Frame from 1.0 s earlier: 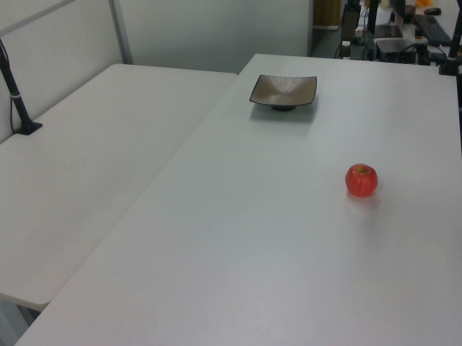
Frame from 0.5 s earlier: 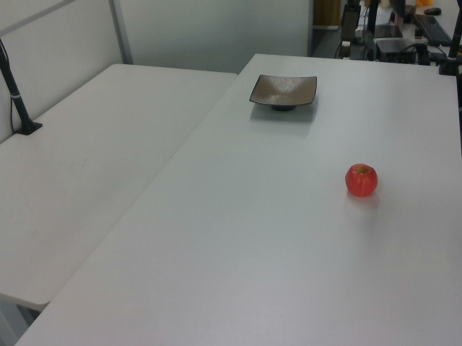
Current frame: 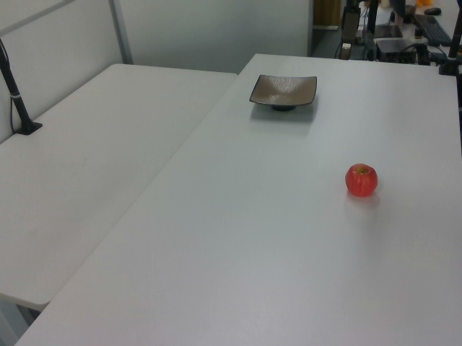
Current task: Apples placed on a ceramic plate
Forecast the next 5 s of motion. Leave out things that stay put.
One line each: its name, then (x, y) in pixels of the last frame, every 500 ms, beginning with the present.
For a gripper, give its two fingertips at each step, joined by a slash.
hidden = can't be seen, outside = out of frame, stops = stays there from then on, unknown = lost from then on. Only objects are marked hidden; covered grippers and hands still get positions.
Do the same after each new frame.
red apple: (361, 180) (361, 180) (361, 180) (361, 180) (361, 180) (360, 179) (359, 176) (357, 155) (354, 93) (350, 56) (331, 54)
gripper: (346, 49)/(345, 61) (369, 82)/(376, 97) (373, 119)/(388, 134) (367, 146)/(381, 165) (359, 162)/(373, 182) (355, 172)/(369, 193) (356, 177)/(367, 193) (353, 161)/(363, 176) (349, 96)/(355, 109) (351, 61)/(353, 71) (333, 58)/(330, 66)

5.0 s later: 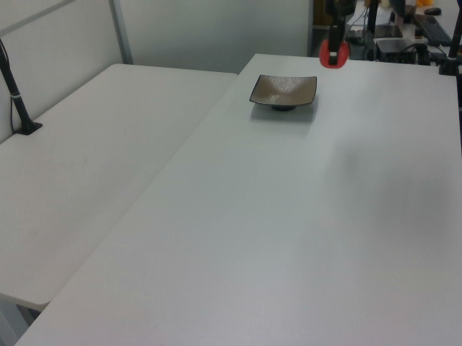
red apple: (334, 53) (296, 62) (288, 78) (284, 88) (284, 91) stops
gripper: (335, 58)/(332, 66) (299, 63)/(292, 73) (288, 80)/(280, 91) (288, 86)/(280, 98) (290, 86)/(280, 100) (286, 67)/(275, 82) (305, 40)/(292, 51) (358, 11)/(344, 17) (372, 32)/(359, 42) (351, 40)/(343, 51) (345, 43)/(338, 54)

